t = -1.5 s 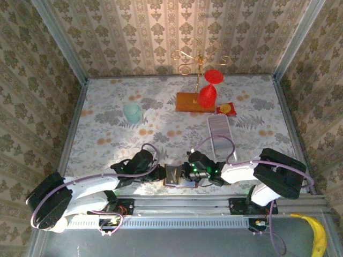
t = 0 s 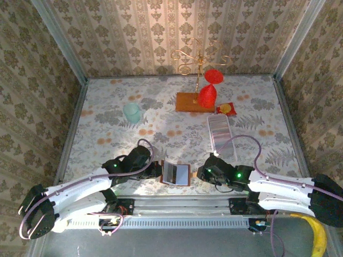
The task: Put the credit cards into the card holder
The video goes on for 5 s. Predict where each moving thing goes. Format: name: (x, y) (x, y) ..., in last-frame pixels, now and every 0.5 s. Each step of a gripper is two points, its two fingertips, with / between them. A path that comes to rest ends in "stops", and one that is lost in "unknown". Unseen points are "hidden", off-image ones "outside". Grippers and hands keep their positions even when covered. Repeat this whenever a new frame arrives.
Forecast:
brown leather card holder: (176, 174) (173, 175) (170, 175) (165, 176) (160, 176) (162, 176) (166, 176) (170, 176) (171, 176) (175, 176) (177, 175)
robot's left gripper: (162, 170)/(162, 170) (162, 170)/(162, 170) (160, 170)/(161, 170) (155, 172)/(161, 171) (146, 173)/(154, 170) (144, 175)/(155, 172) (148, 175)/(158, 171) (154, 174)/(163, 170) (157, 174)/(164, 171) (162, 174)/(168, 172) (169, 168)/(173, 167)
robot's right gripper: (199, 173)/(202, 174) (200, 173)/(200, 173) (185, 169)/(185, 169) (174, 168)/(174, 168) (178, 170)/(178, 170) (185, 170)/(185, 170) stops

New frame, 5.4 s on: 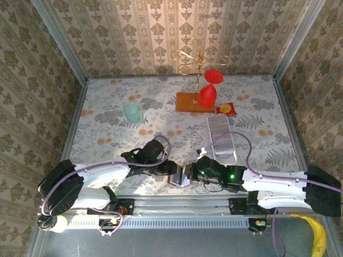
brown leather card holder: (179, 176) (174, 175) (162, 176) stops
robot's left gripper: (172, 170)/(177, 170) (167, 169)/(167, 169) (155, 170)/(155, 170) (166, 172)/(173, 173) (165, 171)/(169, 170) (161, 175)/(161, 175) (155, 176)/(157, 175) (154, 179)/(155, 179) (159, 180)/(159, 179) stops
robot's right gripper: (185, 170)/(185, 170) (185, 169)/(185, 169) (182, 174)/(182, 174) (182, 175)/(182, 175) (184, 176)/(184, 176) (182, 175)/(182, 175) (182, 174)/(182, 174) (180, 172)/(180, 172) (173, 172)/(173, 172) (168, 175)/(168, 175) (166, 176)/(166, 176)

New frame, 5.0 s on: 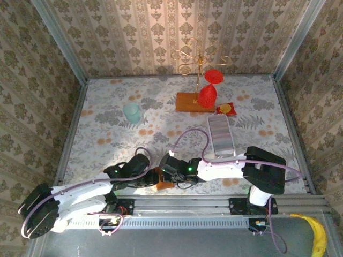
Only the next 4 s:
robot's left gripper: (159, 179)/(159, 179) (148, 173)/(153, 172) (123, 151)/(141, 145) (93, 135)/(113, 126) (89, 133)/(108, 127) (99, 123)/(118, 121) (101, 122)/(120, 121) (100, 122)/(119, 121) (102, 121)/(121, 120)
robot's right gripper: (166, 176)/(166, 176) (162, 176)/(165, 176) (160, 152)/(170, 152) (207, 130)/(226, 127) (241, 127)/(262, 129) (234, 123)/(252, 124) (229, 120)/(246, 120) stops

